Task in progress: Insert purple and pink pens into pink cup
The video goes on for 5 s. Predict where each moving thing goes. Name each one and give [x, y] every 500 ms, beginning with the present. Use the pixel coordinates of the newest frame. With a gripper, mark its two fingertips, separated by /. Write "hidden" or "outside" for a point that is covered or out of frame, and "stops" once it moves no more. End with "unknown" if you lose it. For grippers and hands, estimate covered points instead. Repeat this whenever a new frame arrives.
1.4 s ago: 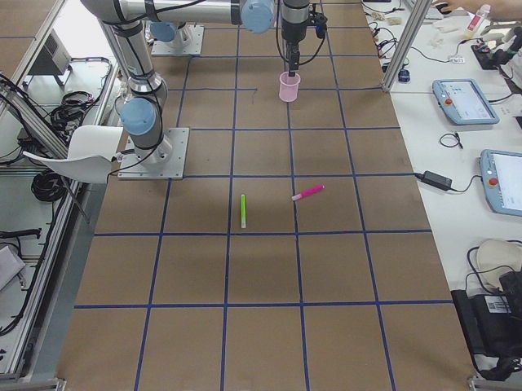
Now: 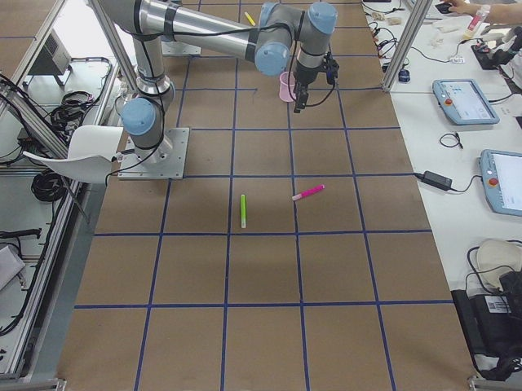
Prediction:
pink pen: [308, 192] [308, 192] [308, 192] [308, 192] [307, 191] [307, 190] [313, 151] [319, 113] [324, 74] [311, 66] [301, 62]
robot's left gripper: outside outside outside outside outside [295, 7]/[280, 6] [293, 13]/[278, 11] [292, 14]/[278, 12] [286, 15]/[272, 14] [283, 17]/[272, 16] [281, 16]/[277, 16]
robot's right gripper: [296, 94]/[296, 112] [307, 139]/[313, 158] [314, 170]/[323, 188] [312, 176]/[320, 194] [310, 181]/[318, 196] [312, 186]/[315, 192] [320, 182]/[322, 186] [338, 129]/[341, 132] [331, 67]/[333, 69] [317, 51]/[319, 53] [304, 55]/[305, 57]

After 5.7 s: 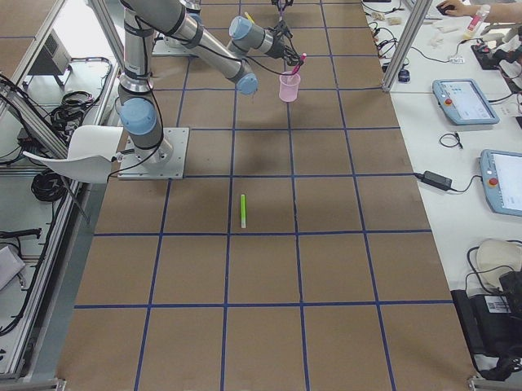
pink pen: [297, 68] [295, 74] [293, 79] [292, 84] stops
purple pen: [281, 15] [284, 9] [286, 10] [287, 13] [287, 23] [288, 38] [287, 51] [285, 62] [284, 72] [285, 77] [286, 82]
robot's left gripper: [282, 13]/[280, 13] [285, 6]/[283, 6] [285, 6]/[283, 6] [284, 11]/[282, 11] [283, 21]/[280, 22] [283, 35]/[281, 37] [283, 43]/[280, 44] [283, 47]/[280, 48] [284, 53]/[280, 54] [288, 61]/[284, 61] [289, 62]/[284, 63]
robot's right gripper: [301, 61]/[303, 63] [299, 66]/[301, 68] [296, 69]/[298, 73] [300, 60]/[307, 72] [311, 62]/[317, 75] [313, 65]/[318, 79] [309, 64]/[311, 80] [307, 68]/[309, 86] [308, 73]/[309, 91] [308, 77]/[308, 95] [308, 78]/[308, 95]

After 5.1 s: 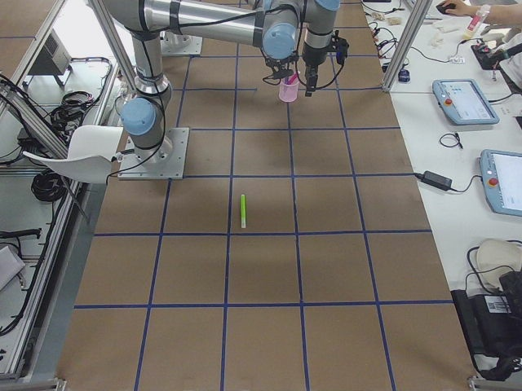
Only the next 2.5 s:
robot's left gripper: [292, 61]/[281, 64] [298, 46]/[279, 53] [302, 10]/[285, 21] outside/[283, 4] outside/[280, 0] outside
robot's right gripper: [308, 78]/[308, 96] [308, 78]/[308, 96] [306, 68]/[307, 86] [292, 47]/[293, 64] [290, 48]/[290, 65] [290, 53]/[290, 70]

